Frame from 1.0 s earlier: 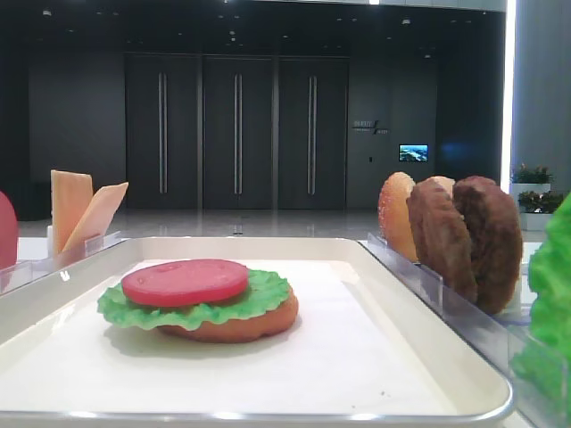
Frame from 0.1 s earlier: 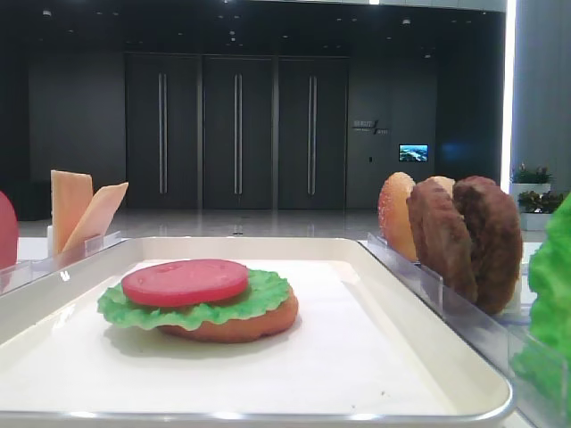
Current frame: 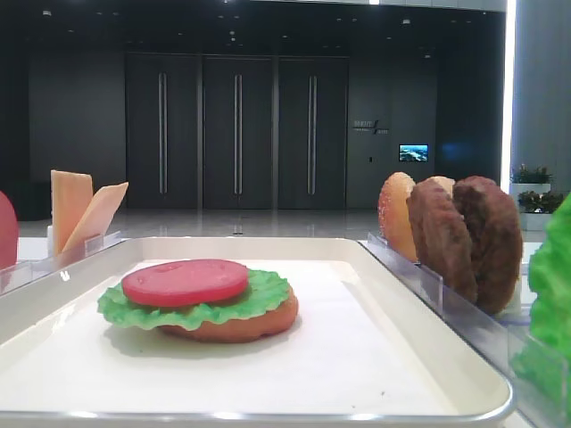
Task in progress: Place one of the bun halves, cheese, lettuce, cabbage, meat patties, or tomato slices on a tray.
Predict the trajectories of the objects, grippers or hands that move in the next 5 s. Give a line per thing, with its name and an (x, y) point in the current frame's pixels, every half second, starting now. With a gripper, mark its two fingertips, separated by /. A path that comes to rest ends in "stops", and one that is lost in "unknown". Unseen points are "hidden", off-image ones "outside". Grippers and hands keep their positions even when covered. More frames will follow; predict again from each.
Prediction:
brown meat patty: (443, 243) (443, 243) (443, 243) (443, 243) (443, 243) (443, 243) (442, 242) (424, 222) (279, 92) (152, 71) (159, 156)
black robot gripper: outside outside outside outside (372, 134)/(429, 133) (382, 170)/(441, 167) (402, 214)/(462, 208) (401, 197)/(437, 184) (269, 57)/(302, 51) (151, 20)/(186, 34) (163, 107)/(197, 125)

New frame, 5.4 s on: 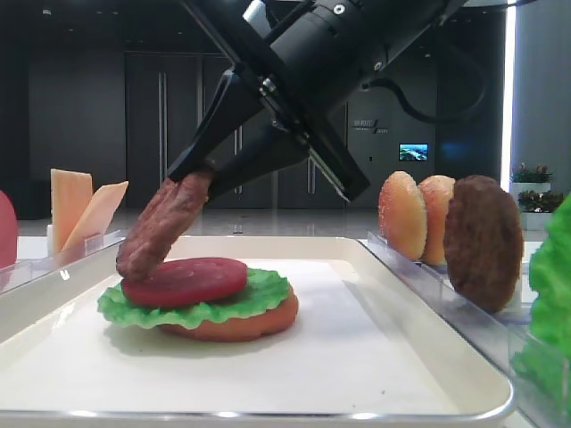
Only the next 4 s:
brown meat patty: (165, 223) (185, 247) (194, 263) stops
black robot gripper: (173, 177)/(206, 197) (207, 154)/(258, 188) (288, 143)/(351, 170) (466, 153)/(542, 156) outside outside outside outside outside

